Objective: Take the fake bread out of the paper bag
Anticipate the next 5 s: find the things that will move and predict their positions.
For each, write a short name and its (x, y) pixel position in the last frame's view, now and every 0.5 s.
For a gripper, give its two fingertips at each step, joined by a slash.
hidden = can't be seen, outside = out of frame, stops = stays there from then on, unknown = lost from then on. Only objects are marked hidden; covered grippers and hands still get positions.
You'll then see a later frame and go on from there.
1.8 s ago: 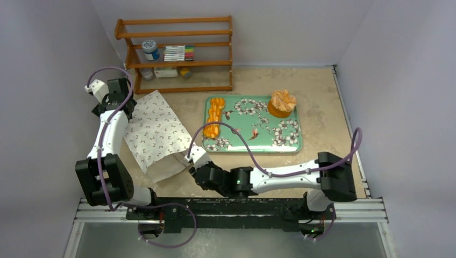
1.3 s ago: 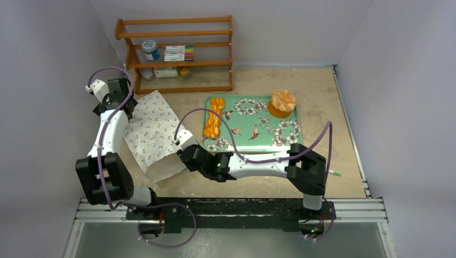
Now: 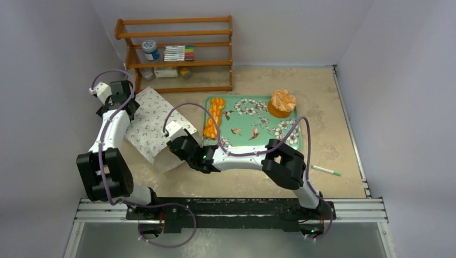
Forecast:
metal tongs: (173, 143) (171, 137) (169, 133) (171, 134) (184, 139) (194, 151) (203, 168) (189, 173) (187, 170) (189, 162) (191, 161)
robot's right gripper: (180, 146)/(187, 140) (175, 141)/(182, 134) (173, 136)/(178, 130) (177, 140)/(181, 134) (186, 140)/(191, 135) (193, 162)/(198, 157) (204, 175)/(209, 171) (192, 179)/(195, 176) (184, 176)/(191, 169) (185, 168)/(193, 161) (185, 165)/(192, 159)

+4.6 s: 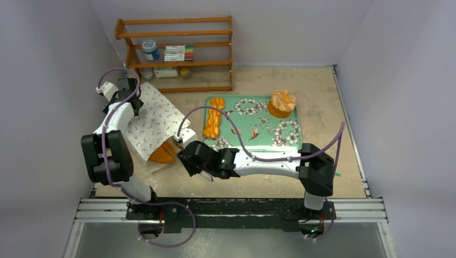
metal tongs: (190, 161) (192, 162) (196, 168) (194, 170) (195, 169) (197, 166) (196, 168) (196, 170) (196, 171) (198, 169) (200, 168)
robot's right gripper: (185, 166)/(193, 160) (186, 166)/(194, 159) (186, 166)/(194, 160) (194, 169)/(202, 163) (200, 173)/(208, 167) (202, 174)/(206, 171) (200, 175)/(201, 173) (198, 177)/(199, 175) (198, 180)/(200, 178) (204, 180)/(206, 177) (201, 185)/(210, 175)

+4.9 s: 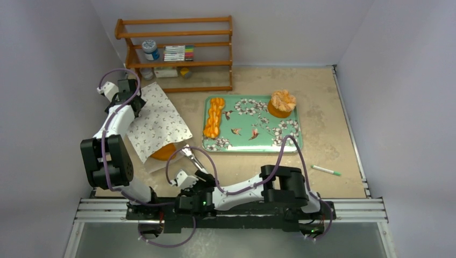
metal tongs: (200, 168) (200, 170) (200, 171) (197, 173) (200, 178) (202, 179) (201, 175) (200, 174) (201, 175) stops
robot's right gripper: (201, 184)/(210, 174) (199, 185)/(208, 175) (206, 180)/(211, 175) (206, 179)/(209, 176) (208, 177)/(211, 174) (209, 188)/(211, 186) (207, 182)/(210, 180) (207, 177)/(211, 173) (209, 169)/(211, 167) (211, 178)/(214, 176) (209, 160)/(214, 156)

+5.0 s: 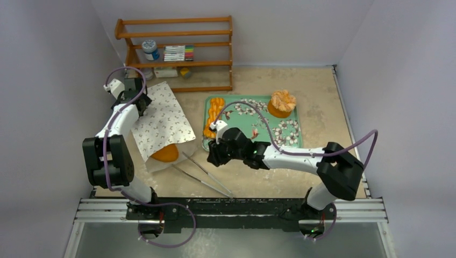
robot's right gripper: (208, 160)/(213, 156) (209, 164)/(214, 159) (202, 182)/(212, 168) (203, 185)/(213, 171) (204, 184)/(211, 175) (207, 184)/(212, 176) (205, 185)/(210, 177) (203, 183)/(209, 175) (203, 178)/(209, 171) (203, 179)/(209, 172) (207, 178)/(212, 172)

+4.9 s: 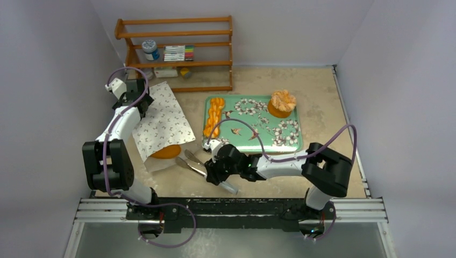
metal tongs: (207, 172) (203, 169) (200, 165) (199, 164) (201, 162) (206, 160) (209, 160) (202, 157) (197, 159) (193, 157) (191, 159)
robot's right gripper: (207, 179)/(213, 173) (203, 174)/(209, 168) (199, 168)/(205, 163) (196, 166)/(201, 163) (197, 164)/(201, 161) (206, 164)/(209, 161) (208, 163)/(211, 161) (200, 160)/(205, 157) (195, 163)/(201, 160) (195, 161)/(201, 159) (187, 160)/(193, 159)

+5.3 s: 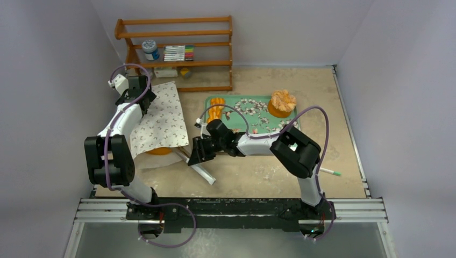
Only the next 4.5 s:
oval orange fake bread: (157, 143) (158, 143) (162, 144) (176, 147) (187, 147) (193, 145) (197, 142) (207, 131) (222, 116) (240, 103)
metal tongs: (192, 162) (197, 163) (204, 164) (220, 165) (233, 165) (240, 162) (244, 156) (246, 144) (246, 134) (244, 128)
robot's left gripper: (136, 111)/(148, 98) (136, 111)/(148, 98) (137, 109)/(149, 97) (137, 107)/(148, 94) (135, 103)/(147, 90) (135, 102)/(146, 90) (132, 105)/(144, 93) (130, 108)/(142, 96) (129, 109)/(141, 95) (125, 111)/(137, 94)
robot's right gripper: (189, 164)/(194, 163) (192, 166)/(192, 166) (201, 163)/(202, 163) (224, 170)/(226, 169) (235, 167)/(237, 166) (242, 164)/(243, 163) (244, 159)/(246, 157) (248, 143)/(250, 142) (248, 127)/(251, 126) (247, 121)/(250, 121)

